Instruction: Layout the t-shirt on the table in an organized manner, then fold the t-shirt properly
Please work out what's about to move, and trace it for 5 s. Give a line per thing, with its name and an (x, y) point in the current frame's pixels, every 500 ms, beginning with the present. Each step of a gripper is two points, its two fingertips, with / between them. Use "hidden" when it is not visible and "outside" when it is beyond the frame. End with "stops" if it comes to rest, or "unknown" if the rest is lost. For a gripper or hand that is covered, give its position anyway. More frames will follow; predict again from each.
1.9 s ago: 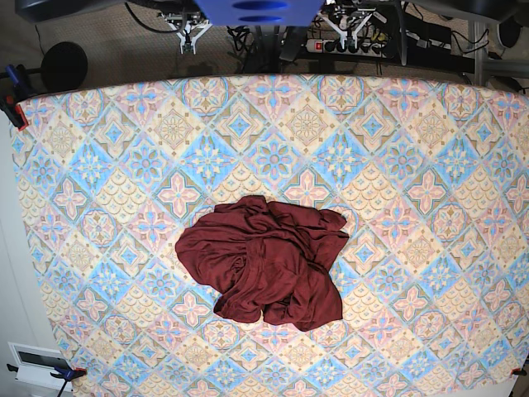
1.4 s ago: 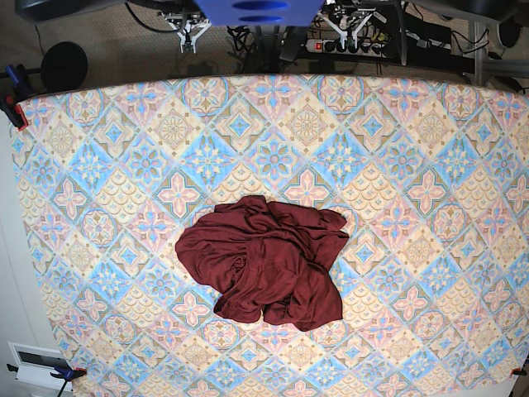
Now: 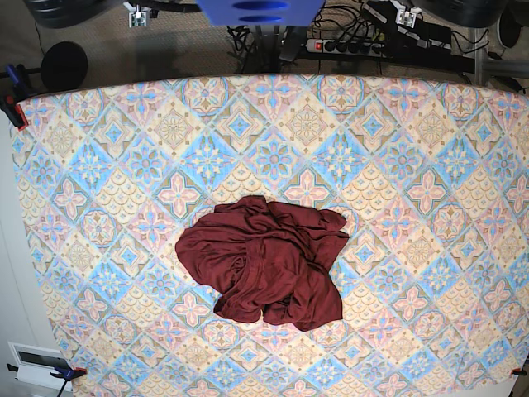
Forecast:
dark red t-shirt: (268, 259) (268, 259) (268, 259) (268, 259) (268, 259) (268, 259) (268, 259) (268, 259) (266, 256) (255, 249) (231, 235)
robot's left gripper: (398, 21)/(397, 21) (394, 50)/(393, 49) (398, 107)/(397, 107) (396, 170)/(392, 169) (395, 165)/(389, 164) (390, 145)/(384, 144) (386, 139)/(380, 139) (385, 139)/(380, 139) (396, 150)/(390, 150) (398, 162)/(392, 162) (398, 184)/(393, 184)
robot's right gripper: (154, 10)/(154, 10) (147, 42)/(147, 42) (173, 71)/(173, 71) (213, 130)/(213, 130) (232, 183)/(224, 187) (254, 215)/(246, 219) (249, 248)/(235, 253) (260, 238)/(247, 245) (263, 233)/(263, 233) (172, 194)/(172, 194) (78, 187)/(77, 187)

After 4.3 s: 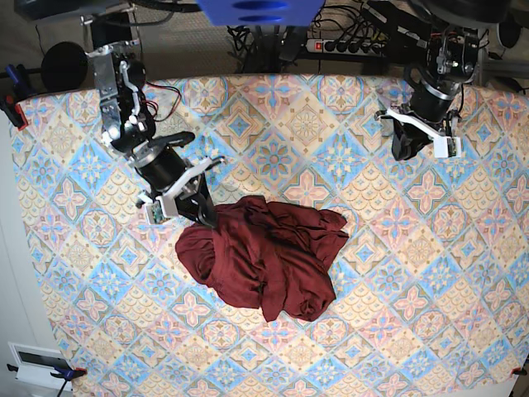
dark red t-shirt: (264, 255) (240, 241) (225, 234) (222, 234) (223, 234) (226, 232) (226, 232) (226, 232) (231, 233) (261, 233) (301, 228)
robot's left gripper: (399, 159)/(393, 159) (400, 172)/(395, 172) (383, 203)/(378, 203) (336, 236)/(325, 234) (305, 234)/(305, 234) (426, 220)/(426, 220) (410, 219)/(401, 218) (359, 226)/(347, 226) (336, 234)/(334, 235) (431, 269)/(430, 270) (503, 288)/(503, 288)
robot's right gripper: (213, 219)/(212, 219) (106, 192)/(106, 192) (56, 218)/(56, 218) (58, 201)/(58, 200) (58, 201)/(58, 200) (72, 219)/(72, 219) (85, 216)/(85, 215) (85, 215)/(85, 215) (85, 216)/(84, 216) (85, 215)/(84, 215) (76, 217)/(75, 217)

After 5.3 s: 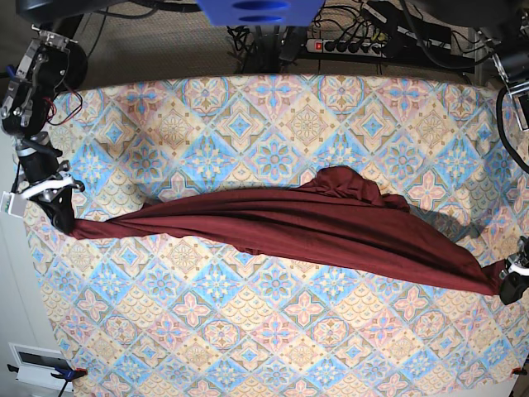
dark red t-shirt: (306, 227) (294, 232) (282, 237) (273, 240) (273, 239) (276, 245) (293, 262) (305, 270) stops
robot's left gripper: (506, 304)/(505, 305) (509, 285)/(508, 285) (479, 264)/(470, 267) (427, 243)/(409, 242) (371, 235)/(353, 233) (376, 273)/(375, 273) (436, 330)/(435, 330) (454, 335)/(446, 339) (449, 296)/(436, 299) (417, 227)/(404, 229) (378, 233)/(365, 236)
robot's right gripper: (74, 226)/(73, 226) (127, 289)/(127, 289) (86, 315)/(86, 315) (73, 293)/(73, 293) (80, 280)/(80, 280) (76, 275)/(75, 275) (98, 271)/(98, 271) (101, 313)/(96, 311) (137, 255)/(130, 254) (143, 235)/(134, 237) (147, 233)/(139, 235)

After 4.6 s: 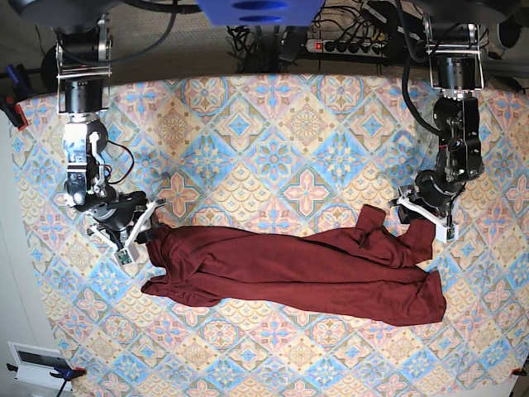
dark red t-shirt: (304, 270) (304, 270) (304, 270) (308, 265) (331, 252) (331, 252) (331, 252) (328, 255) (300, 259) (308, 239) (267, 219)
robot's left gripper: (414, 222)/(400, 224) (374, 233)/(361, 237) (350, 236)/(349, 236) (396, 231)/(394, 231) (427, 223)/(426, 223) (427, 222)/(426, 222) (427, 222)/(426, 222) (428, 223)/(427, 223) (427, 229)/(426, 229) (451, 227)/(450, 227) (454, 254)/(453, 254)
robot's right gripper: (152, 232)/(143, 234) (146, 231)/(138, 234) (147, 238)/(138, 241) (146, 226)/(136, 229) (199, 211)/(182, 222) (195, 210)/(177, 220) (197, 222)/(180, 231) (187, 229)/(185, 230) (103, 277)/(100, 278) (98, 216)/(95, 218) (98, 233)/(96, 235)

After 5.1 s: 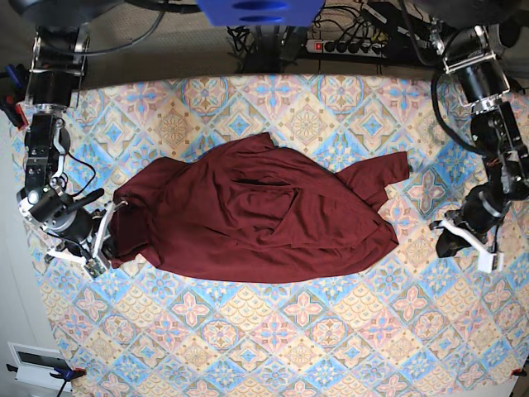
dark red t-shirt: (258, 215) (257, 215) (256, 216) (261, 229) (281, 259) (296, 272) (291, 269) (293, 268) (295, 267) (298, 265) (295, 259)
robot's left gripper: (439, 257)/(438, 257) (379, 250)/(363, 248) (391, 225)/(376, 226) (350, 258)/(349, 259) (391, 375)/(389, 375) (448, 337)/(432, 344) (413, 246)/(398, 246) (403, 231)/(389, 231) (383, 226)/(380, 225) (377, 194)/(375, 193) (381, 128)/(379, 127)
robot's right gripper: (109, 248)/(106, 249) (113, 250)/(110, 252) (113, 250)/(111, 252) (114, 252)/(111, 254) (117, 243)/(114, 244) (110, 249)/(107, 250) (111, 247)/(109, 249) (119, 246)/(116, 248) (121, 230)/(118, 231) (119, 231)/(117, 233) (115, 252)/(112, 254)

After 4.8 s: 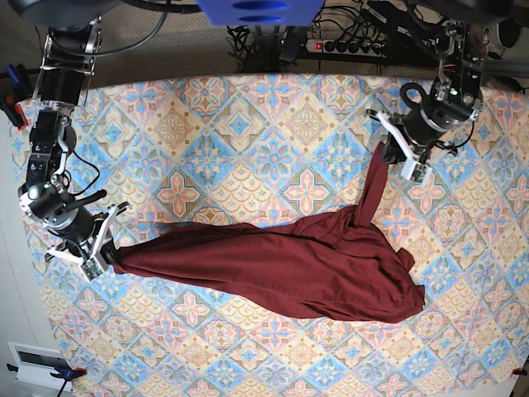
dark red t-shirt: (299, 264) (290, 254) (281, 243) (279, 241) (279, 241) (279, 241) (279, 241) (279, 241) (278, 241) (275, 241) (274, 239)
robot's left gripper: (381, 160)/(379, 159) (379, 90)/(378, 89) (395, 83)/(393, 82) (393, 137)/(391, 136) (332, 143)/(330, 142) (325, 178)/(310, 167) (288, 199)/(273, 191) (284, 196)/(269, 188) (345, 229)/(344, 228) (492, 230)/(491, 230) (504, 193)/(504, 193)
robot's right gripper: (113, 254)/(110, 255) (105, 288)/(103, 289) (89, 288)/(79, 289) (97, 263)/(86, 266) (104, 241)/(93, 244) (105, 244)/(94, 247) (105, 250)/(93, 253) (104, 249)/(93, 253) (105, 250)/(93, 253) (112, 219)/(101, 223) (131, 200)/(120, 205)

